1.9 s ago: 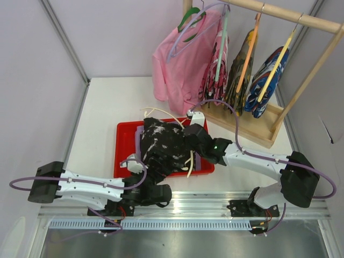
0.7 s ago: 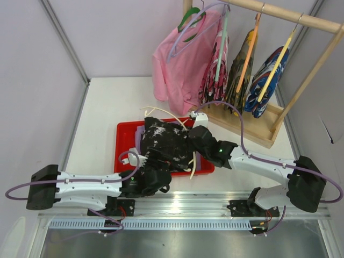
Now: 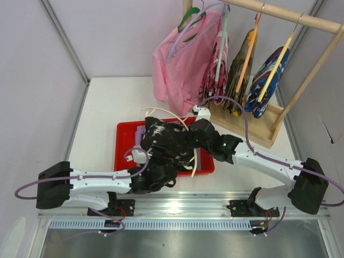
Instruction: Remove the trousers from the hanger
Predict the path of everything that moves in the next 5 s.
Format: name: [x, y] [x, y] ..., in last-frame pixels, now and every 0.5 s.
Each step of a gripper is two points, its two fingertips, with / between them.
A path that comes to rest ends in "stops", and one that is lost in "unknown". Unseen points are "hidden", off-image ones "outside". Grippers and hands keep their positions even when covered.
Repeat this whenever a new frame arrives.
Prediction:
black and white patterned trousers: [166, 144] [165, 144] [164, 143] [162, 143] [161, 143] [161, 142] [160, 141] [157, 144] [154, 147] stops
cream plastic hanger: [177, 134] [176, 136] [177, 135] [177, 134] [179, 132] [182, 128] [189, 125] [204, 120] [208, 117] [206, 125] [207, 127]
robot's left gripper: [166, 155]/[174, 142] [159, 152]/[168, 140] [162, 140]/[162, 139] [157, 137]/[157, 136] [155, 141]/[155, 140] [154, 139]/[154, 138] [152, 142]/[152, 141] [139, 148]/[140, 147] [144, 150]/[149, 140] [167, 157]/[180, 147] [177, 159]/[183, 155]
robot's right gripper: [186, 138]/[188, 138] [184, 140]/[185, 140] [187, 139]/[188, 139] [190, 141]/[192, 140] [193, 137]/[195, 137] [194, 126]/[195, 126] [196, 132]/[197, 132] [229, 123]/[231, 123] [219, 123]/[220, 123] [221, 132]/[222, 132] [222, 134]/[224, 134]

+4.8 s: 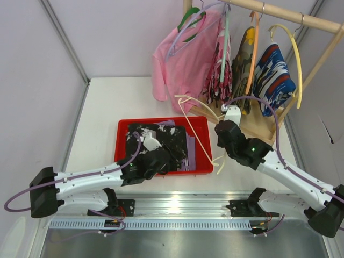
cream plastic hanger: [207, 127] [207, 129] [207, 130] [201, 131] [195, 133] [191, 136] [183, 138] [177, 139] [177, 134] [180, 128] [183, 128]
robot's left gripper: [179, 156]/[183, 154] [164, 138]/[172, 137] [145, 154]/[150, 154] [144, 152]/[152, 151] [164, 124]/[175, 125] [178, 132]/[185, 132] [182, 129]/[189, 129] [176, 129]/[186, 129] [180, 125]/[188, 122] [193, 123]/[199, 119] [194, 126]/[205, 120]
robot's right gripper: [222, 134]/[223, 134] [224, 136]/[225, 136] [221, 137]/[223, 137] [219, 137]/[220, 137] [211, 136]/[212, 135] [205, 135]/[206, 134] [191, 139]/[193, 138] [193, 139]/[195, 138] [192, 135]/[194, 134] [197, 130]/[199, 130] [201, 130]/[203, 129]

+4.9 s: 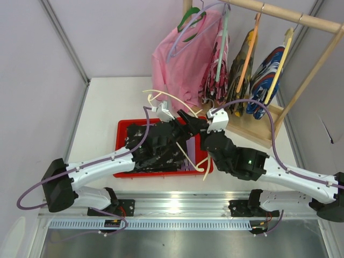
cream plastic hanger: [183, 128] [183, 126] [183, 125] [185, 125] [183, 126] [184, 126] [180, 132] [175, 133] [165, 135] [160, 144] [164, 149]
robot's left gripper: [195, 126]/[205, 120] [190, 123]/[192, 121] [192, 115]/[192, 115] [190, 110]/[190, 110] [191, 116]/[197, 114] [186, 114]/[190, 112] [188, 115]/[192, 111] [185, 109]/[186, 108] [171, 121]/[172, 120] [175, 142]/[175, 142] [177, 155]/[178, 156]
robot's right gripper: [201, 130]/[203, 129] [199, 128]/[201, 128] [202, 129]/[204, 128] [205, 126]/[207, 126] [201, 128]/[202, 127] [206, 126]/[208, 125] [198, 133]/[200, 132] [193, 134]/[198, 132] [197, 141]/[213, 129] [185, 135]/[201, 127] [167, 132]/[180, 126]

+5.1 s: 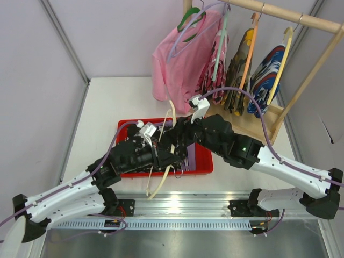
cream plastic hanger: [166, 149] [167, 146] [174, 138] [185, 132] [191, 129] [189, 127] [186, 128] [174, 132] [176, 132] [178, 134] [182, 124]
robot's left gripper: [179, 157]/[179, 157] [180, 155]/[180, 155] [181, 151]/[185, 154] [164, 148]/[175, 159] [169, 158]/[183, 173] [165, 154]/[178, 163] [174, 158]/[177, 160] [167, 148]/[169, 149] [172, 146]/[173, 146] [174, 148]/[176, 149] [176, 145]/[178, 146]
robot's right gripper: [165, 132]/[177, 127] [167, 131]/[177, 128] [171, 130]/[172, 129] [189, 121]/[190, 121] [195, 113]/[197, 114] [193, 113]/[194, 113] [190, 114]/[192, 116] [184, 110]/[198, 117] [165, 141]/[180, 136] [168, 126]/[179, 126] [170, 126]/[171, 126]

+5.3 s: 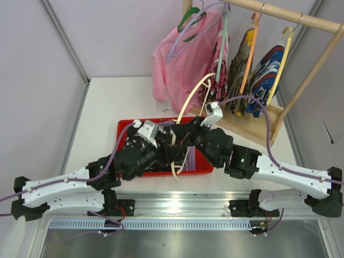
cream plastic hanger: [187, 122] [191, 120] [189, 121] [188, 121] [185, 120] [171, 107] [157, 86] [174, 63] [190, 41] [199, 31] [205, 28]
robot's left gripper: [174, 142]/[181, 146] [170, 142]/[180, 148] [172, 141]/[179, 146] [172, 142]/[180, 147] [174, 144]/[176, 145] [164, 133]/[166, 134] [148, 107]/[150, 108] [174, 83]/[176, 84] [183, 58]/[185, 58] [191, 49]/[193, 49] [199, 48]/[201, 49]
robot's right gripper: [173, 125]/[173, 125] [179, 118]/[180, 118] [177, 117]/[177, 117] [177, 116]/[177, 116] [175, 115]/[176, 115] [173, 111]/[189, 114] [206, 96]/[228, 97] [210, 119]/[232, 115] [213, 132]/[234, 128] [214, 133]/[235, 129] [215, 134]/[237, 130]

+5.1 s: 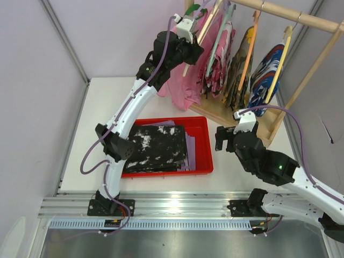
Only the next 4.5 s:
cream plastic hanger: [206, 27] [205, 30] [196, 35] [191, 37] [188, 39] [189, 39] [197, 31] [201, 25] [203, 24] [207, 25]
robot's left gripper: [201, 49]/[203, 49] [201, 53]/[203, 53] [192, 54]/[193, 54] [186, 55]/[188, 55] [186, 57]/[187, 58] [182, 63]/[184, 64] [189, 50]/[191, 51] [196, 41]/[197, 41] [200, 40]/[201, 41] [206, 46]/[207, 47]
robot's right gripper: [217, 134]/[239, 130] [219, 134]/[241, 132] [219, 136]/[241, 134] [220, 136]/[241, 134] [221, 136]/[242, 135] [221, 136]/[243, 136] stops

